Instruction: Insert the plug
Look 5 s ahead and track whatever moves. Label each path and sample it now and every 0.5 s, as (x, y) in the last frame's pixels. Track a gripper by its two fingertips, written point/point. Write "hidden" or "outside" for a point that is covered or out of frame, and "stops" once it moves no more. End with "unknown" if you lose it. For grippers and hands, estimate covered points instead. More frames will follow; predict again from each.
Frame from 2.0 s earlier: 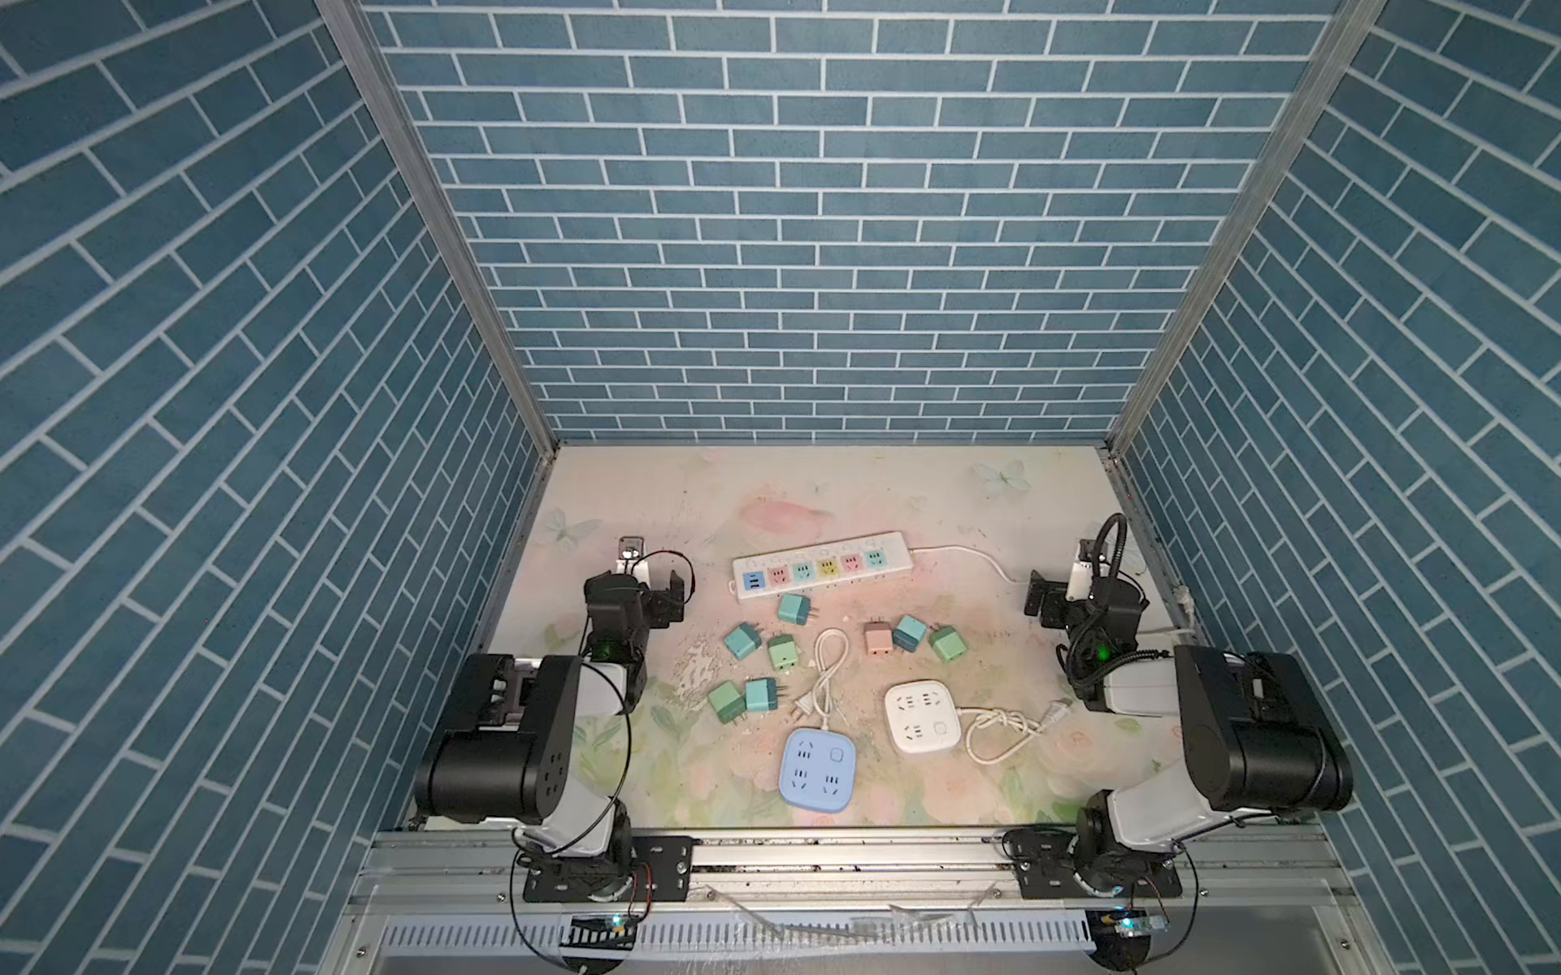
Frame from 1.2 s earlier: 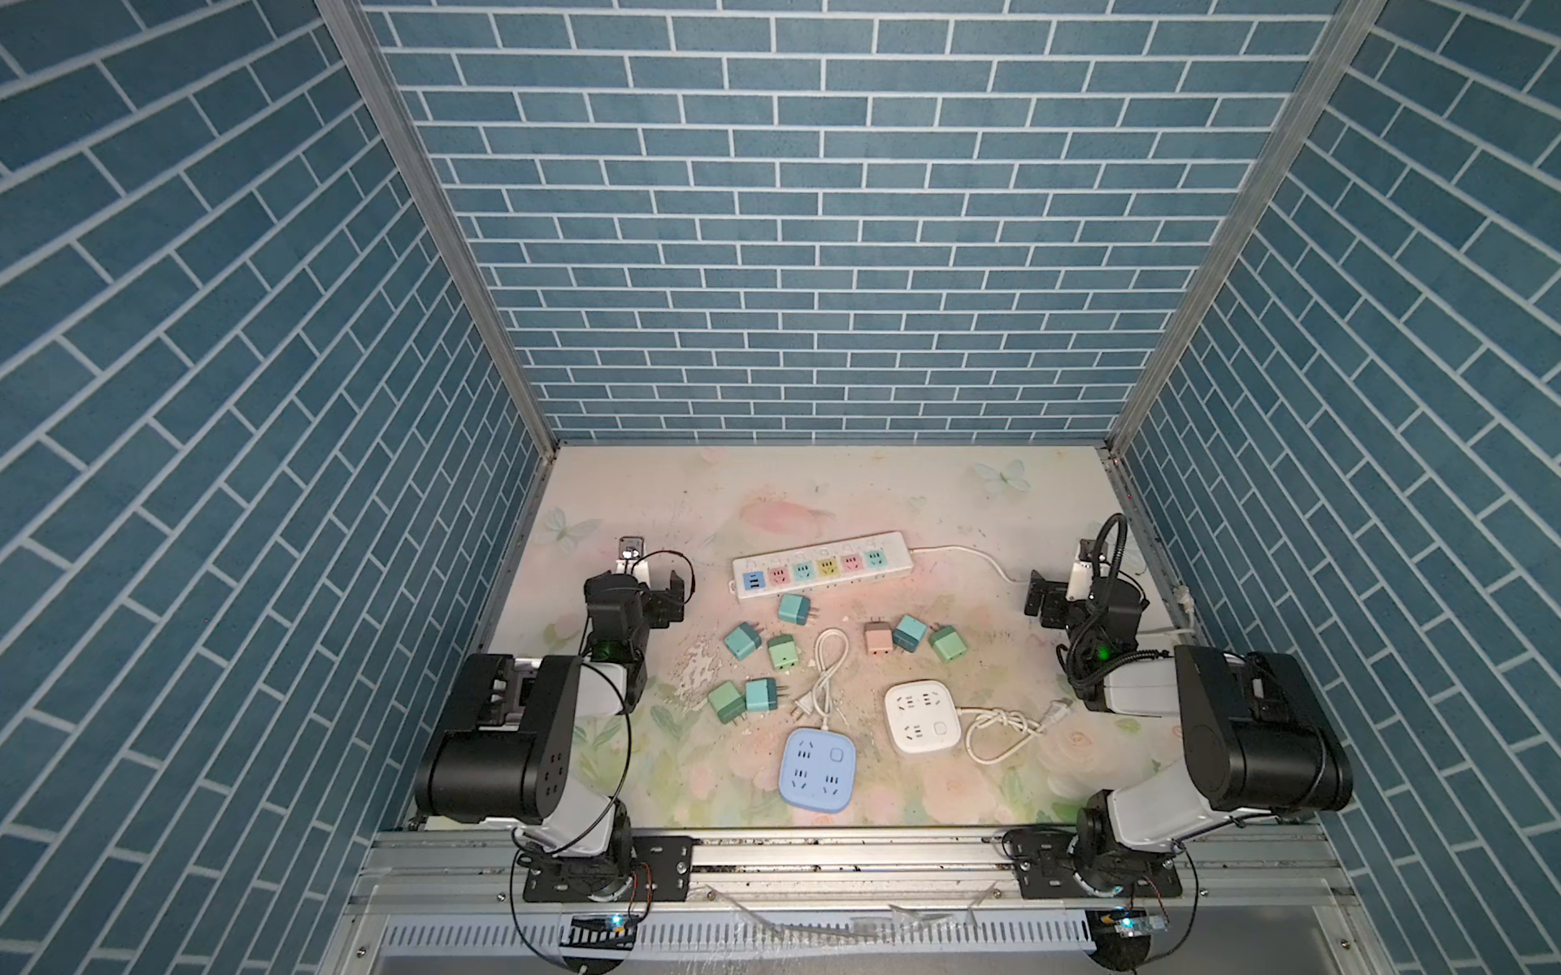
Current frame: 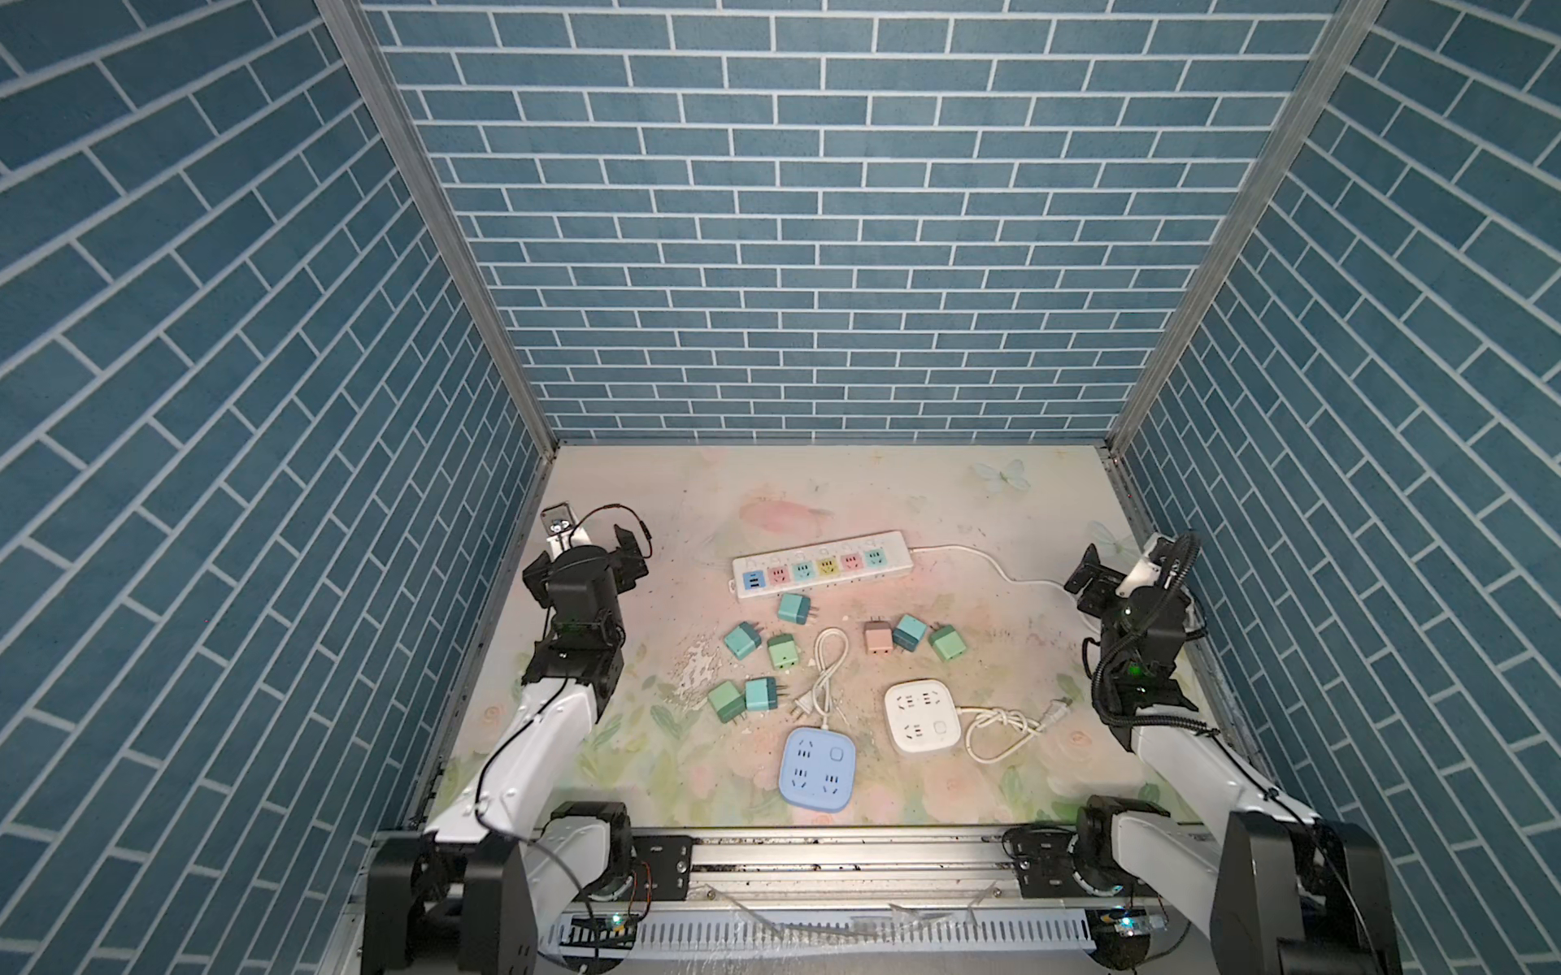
robot's left gripper: (549, 553)/(616, 529) (570, 551)/(633, 523) (614, 644)/(668, 612) (633, 649)/(684, 627) (660, 593)/(709, 574) (686, 567)/(732, 549) (715, 576)/(759, 560) (745, 581)/(791, 569) (731, 555)/(784, 546) (728, 529)/(778, 521) (738, 530)/(786, 525)
robot's right gripper: (1091, 548)/(1155, 574) (1098, 524)/(1156, 560) (1003, 546)/(1036, 564) (941, 549)/(971, 562) (909, 508)/(938, 518) (889, 519)/(917, 529) (878, 535)/(904, 543) (883, 566)/(909, 571) stops

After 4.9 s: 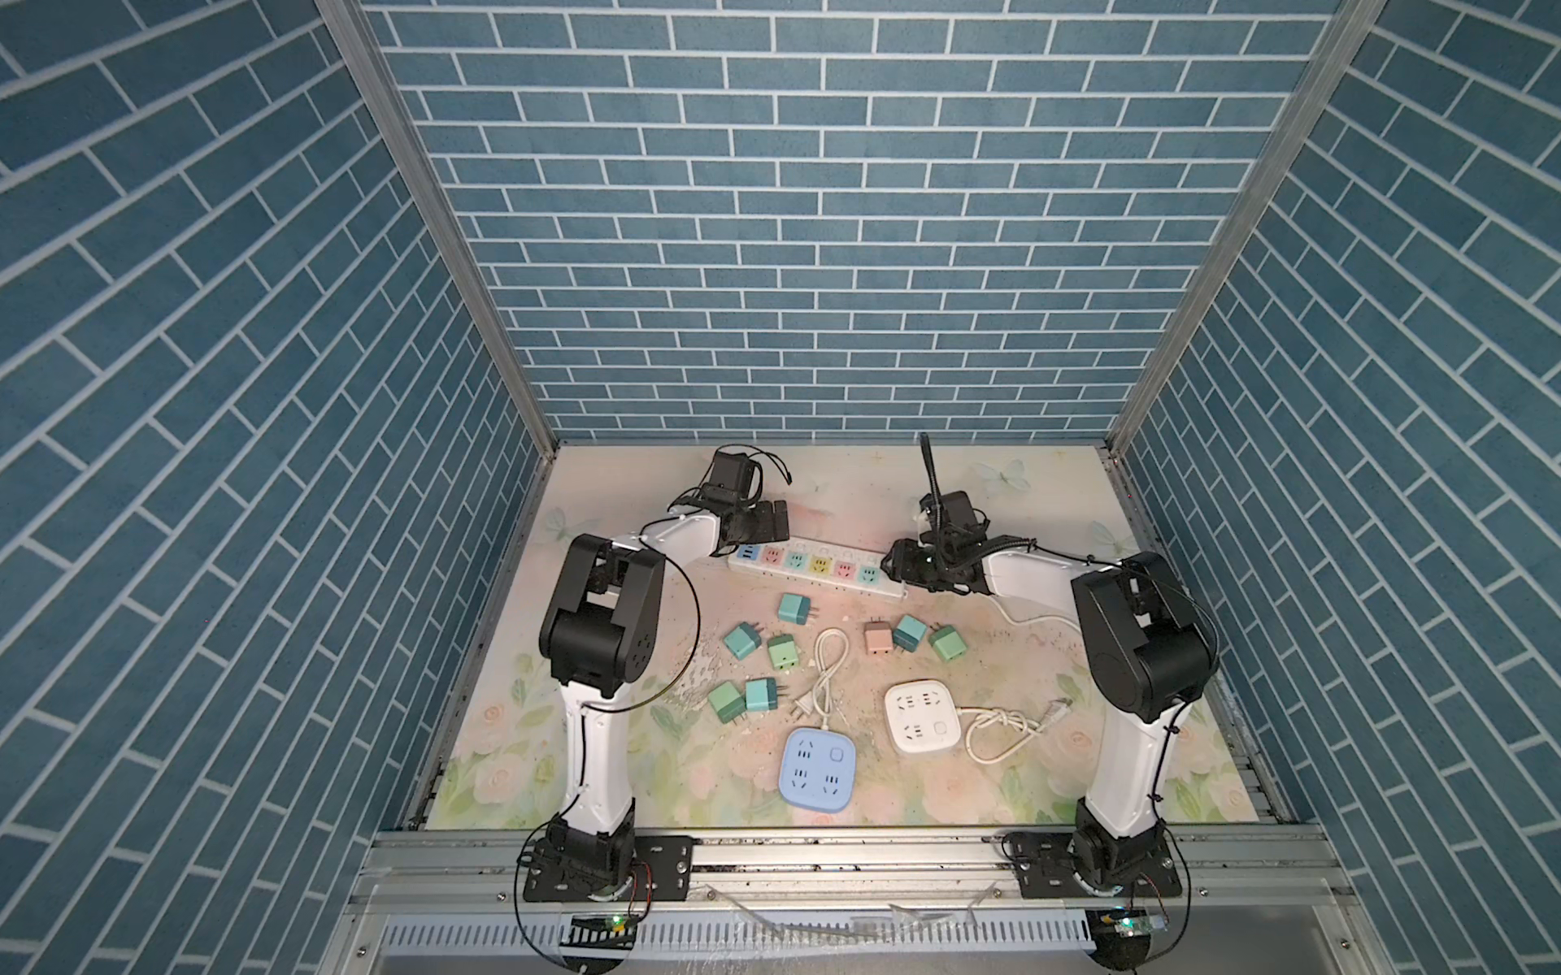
robot's left gripper: (738, 527)/(786, 522) (733, 565)/(781, 557) (732, 582)/(784, 575) (698, 562)/(757, 559) (639, 639)/(703, 629) stops
robot's right gripper: (880, 565)/(905, 572) (881, 563)/(905, 570) (881, 563)/(908, 570) (917, 566)/(952, 573) (960, 654)/(975, 657) (943, 672)/(950, 673) (949, 660)/(955, 661) (955, 654)/(962, 655) (931, 661)/(937, 662) (948, 653)/(953, 654) (964, 650)/(968, 652)

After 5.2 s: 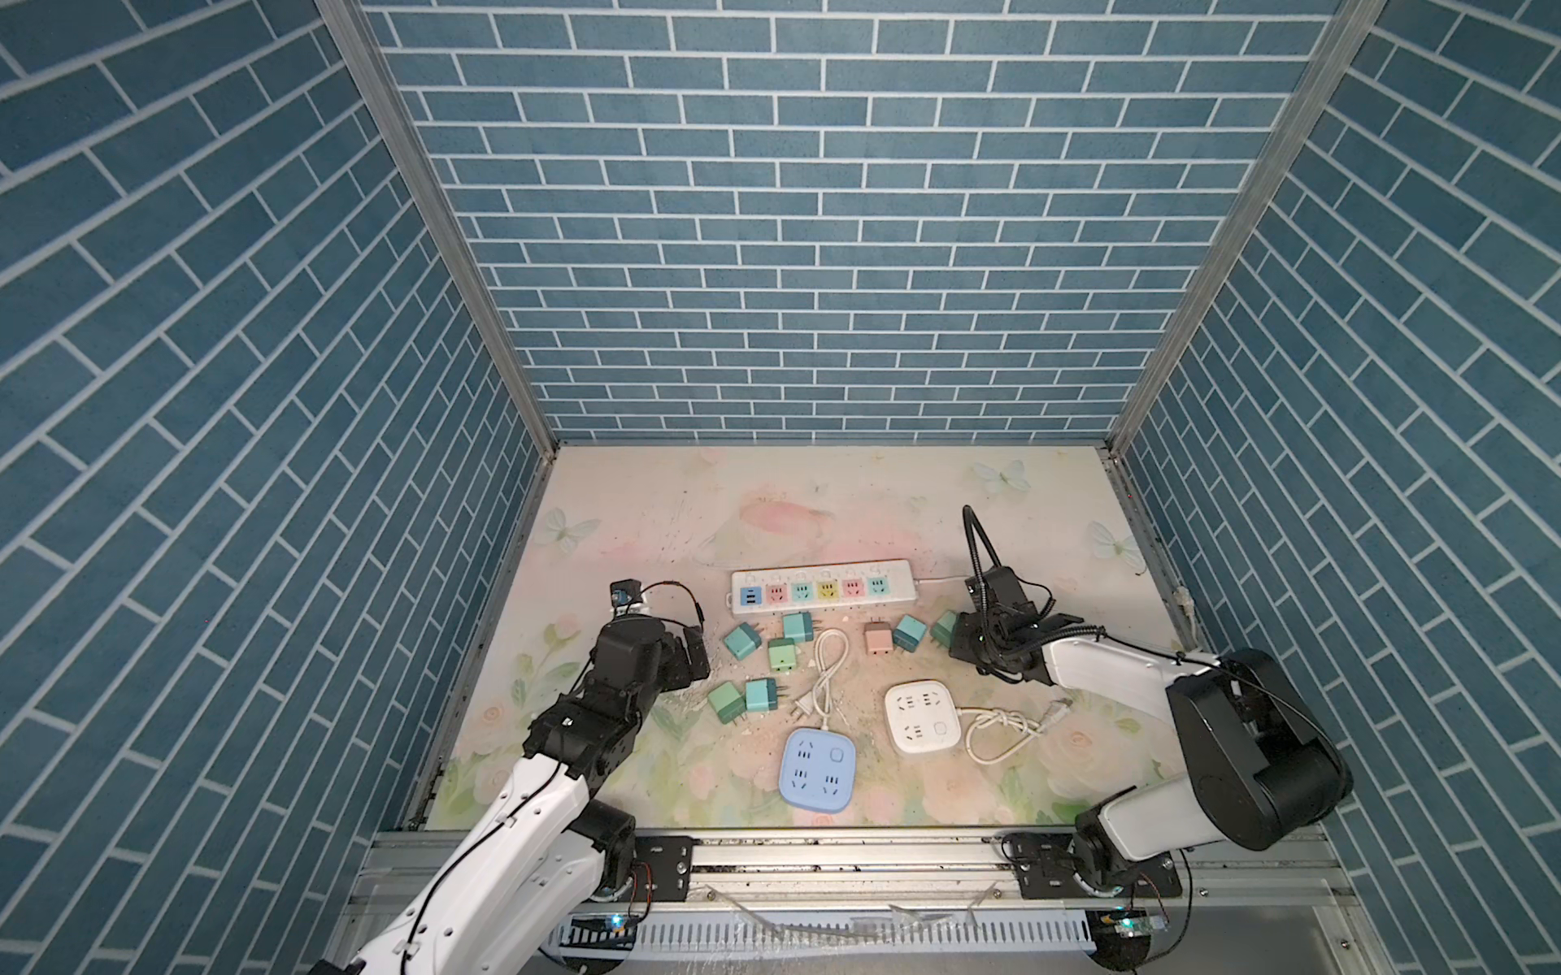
green cube plug: (946, 629) (942, 627) (941, 626) hidden hidden hidden hidden (940, 596) (921, 574) (884, 611) (850, 636)
robot's left gripper: (635, 643)/(699, 631) (634, 644)/(698, 632) (634, 644)/(698, 632) (634, 644)/(698, 632) (634, 644)/(698, 632) (634, 644)/(698, 632) (634, 645)/(698, 632) (633, 645)/(697, 633) (633, 642)/(697, 632) (672, 640)/(725, 640) (737, 647)/(778, 662)
robot's right gripper: (962, 641)/(967, 642) (960, 618)/(976, 622) (943, 622)/(973, 628) (930, 624)/(961, 629) (927, 632)/(955, 636) (926, 627)/(951, 630) (935, 628)/(960, 631) (924, 600)/(949, 598) (905, 584)/(928, 574) (873, 617)/(895, 601) (835, 655)/(855, 633)

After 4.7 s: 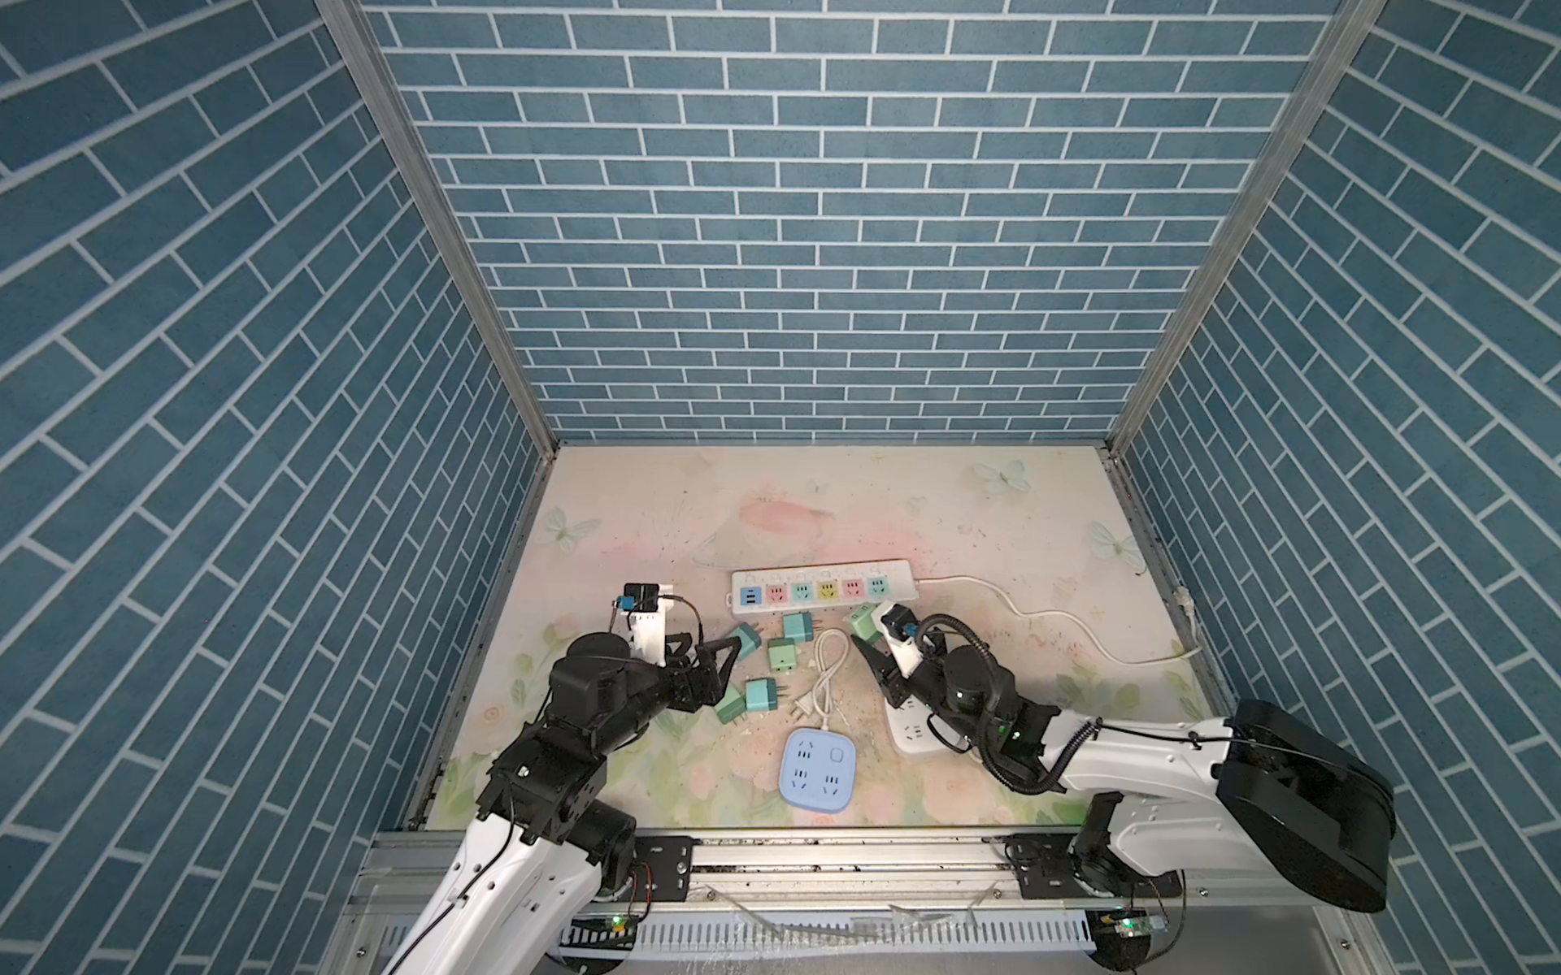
green cube plug: (866, 624) (839, 643) (836, 649) (834, 652) hidden hidden hidden hidden hidden hidden hidden
robot's left gripper: (694, 637)/(741, 642) (769, 656)/(809, 677) (794, 647)/(836, 667) (816, 640)/(849, 656) (826, 641)/(852, 654) (841, 647)/(855, 656) (852, 613)/(867, 622) (824, 585)/(840, 600) (846, 607)/(857, 625) (894, 616)/(901, 635) (887, 573)/(891, 591)
robot's right gripper: (854, 636)/(875, 617) (829, 659)/(848, 636) (822, 666)/(840, 641) (819, 671)/(837, 645) (822, 674)/(840, 648) (826, 674)/(845, 648) (857, 671)/(903, 626) (960, 594)/(1030, 583) (1006, 579)/(1075, 586) stops

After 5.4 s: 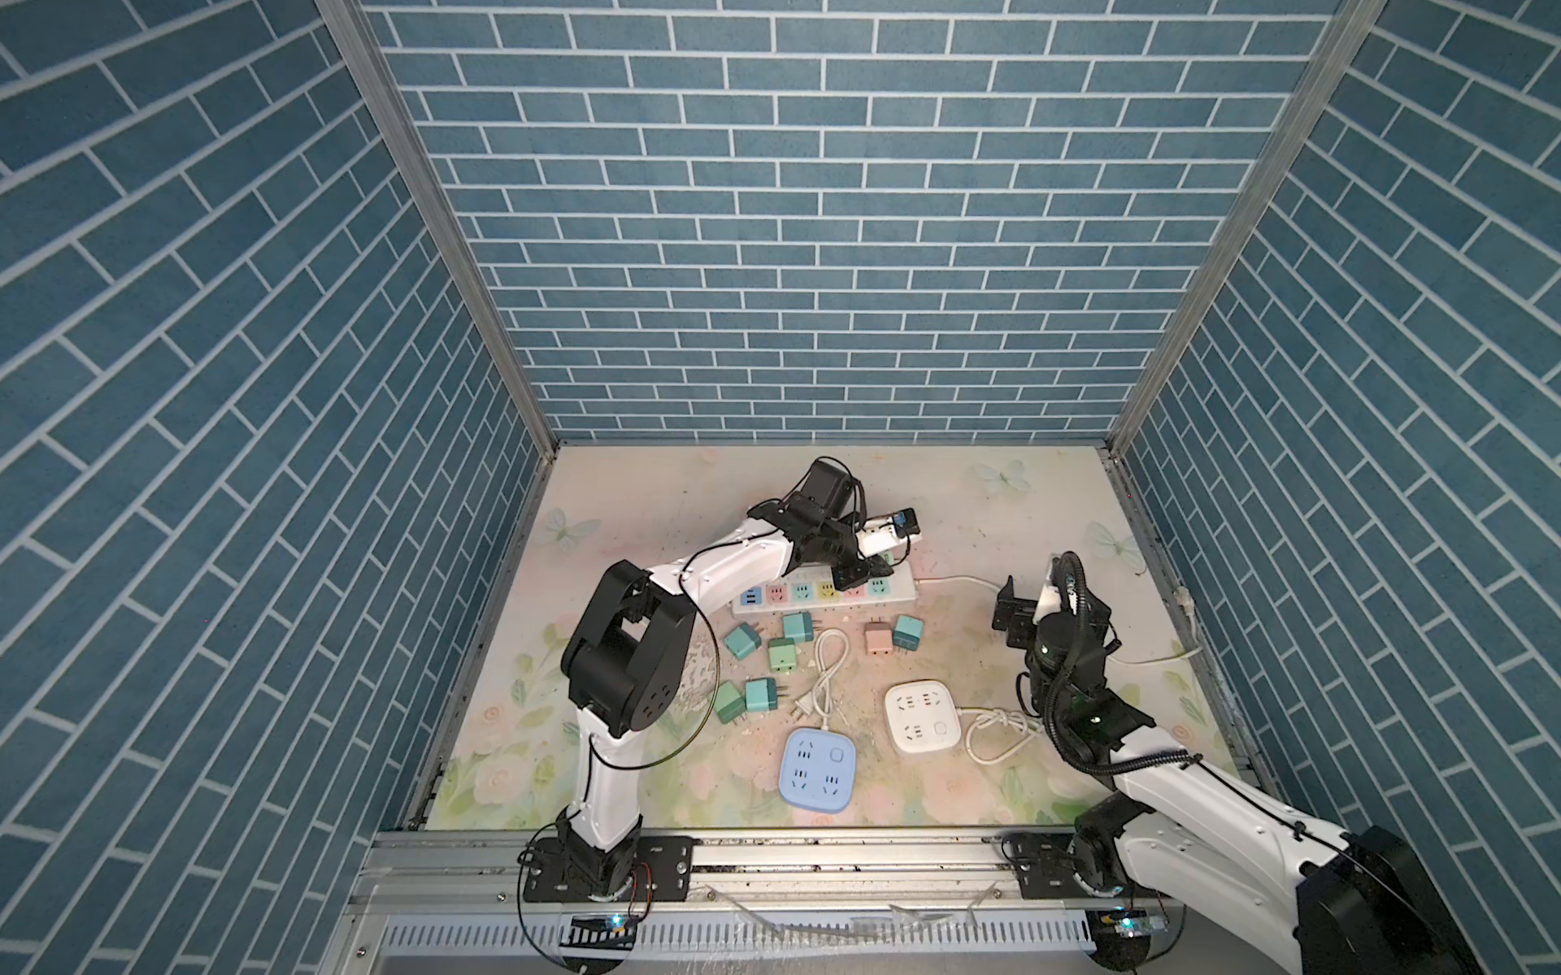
robot's left gripper: (886, 554)/(889, 570) (883, 562)/(886, 577) (885, 564)/(889, 579) (887, 563)/(890, 578) (887, 565)/(891, 580) (886, 566)/(889, 580) (884, 570)/(889, 584) (889, 585)/(894, 599) (888, 589)/(894, 603) (888, 588)/(894, 602) (872, 554)/(897, 606)

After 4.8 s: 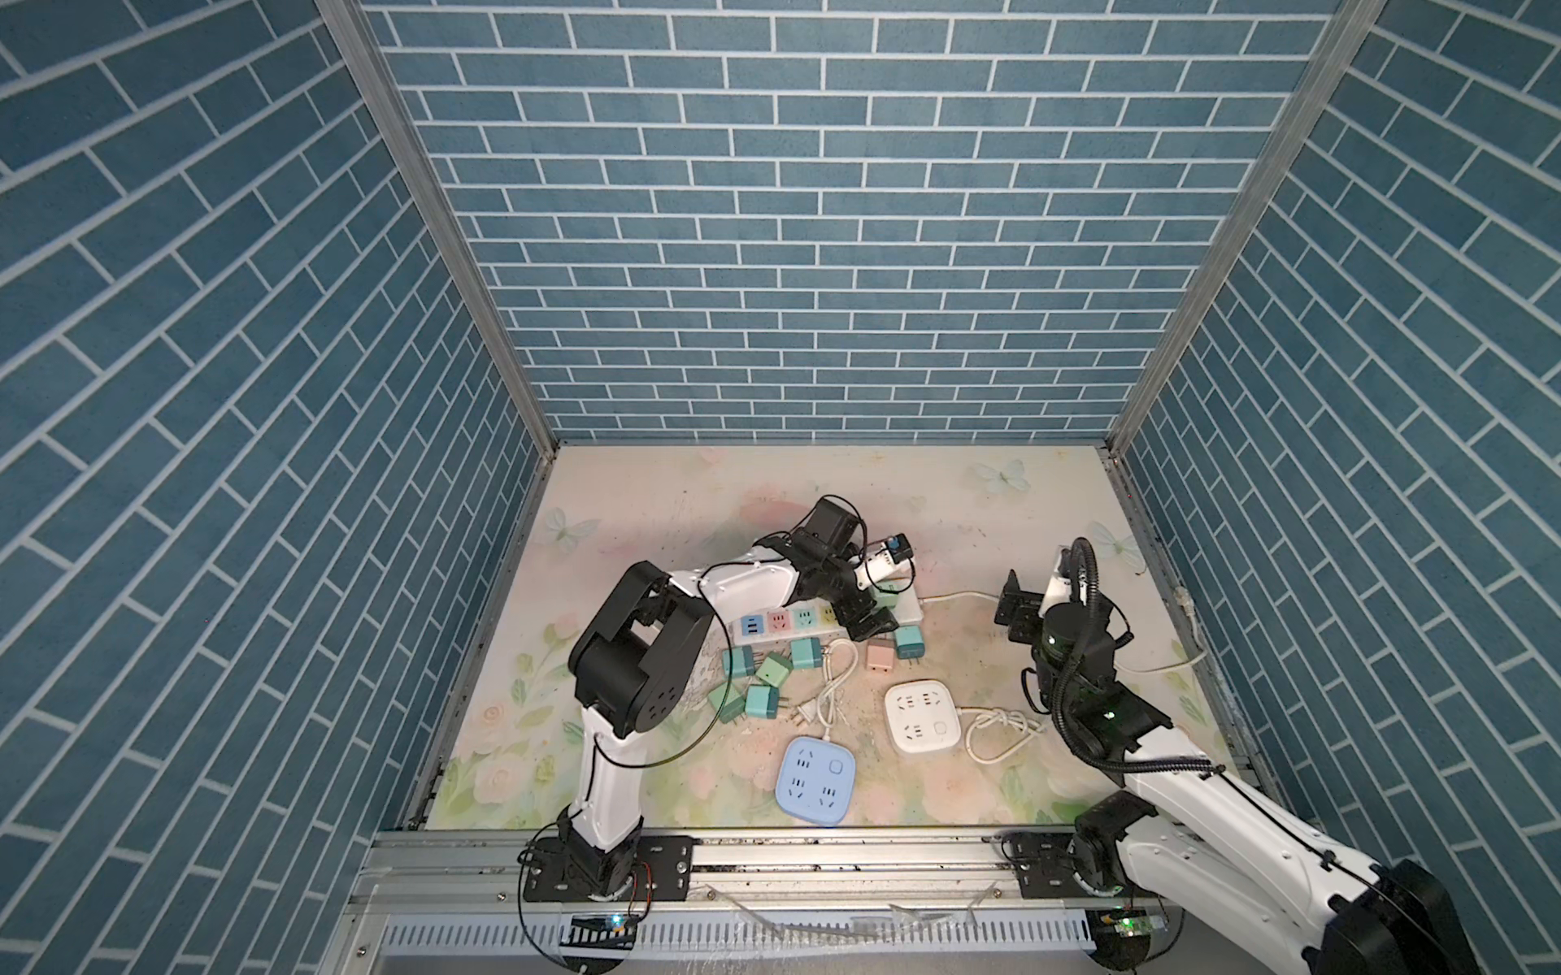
teal cube plug: (910, 641) (910, 641) (910, 641) (910, 641) hidden hidden hidden hidden (913, 602) (917, 604) (898, 624)
robot's left gripper: (874, 577)/(896, 625) (811, 564)/(851, 618) (703, 623)/(763, 651) (645, 644)/(713, 650) (652, 651)/(718, 659) (651, 649)/(717, 656) (651, 649)/(718, 657) (649, 652)/(716, 657) (648, 649)/(714, 654) (724, 636)/(767, 651) (776, 654)/(812, 680)
robot's right gripper: (1013, 574)/(1078, 585) (970, 596)/(1017, 602) (927, 620)/(970, 618) (912, 636)/(947, 631) (898, 652)/(933, 646) (886, 654)/(922, 646) (887, 652)/(910, 646) (889, 648)/(912, 642) (901, 611)/(924, 605) (904, 620)/(925, 606) (873, 646)/(890, 623)

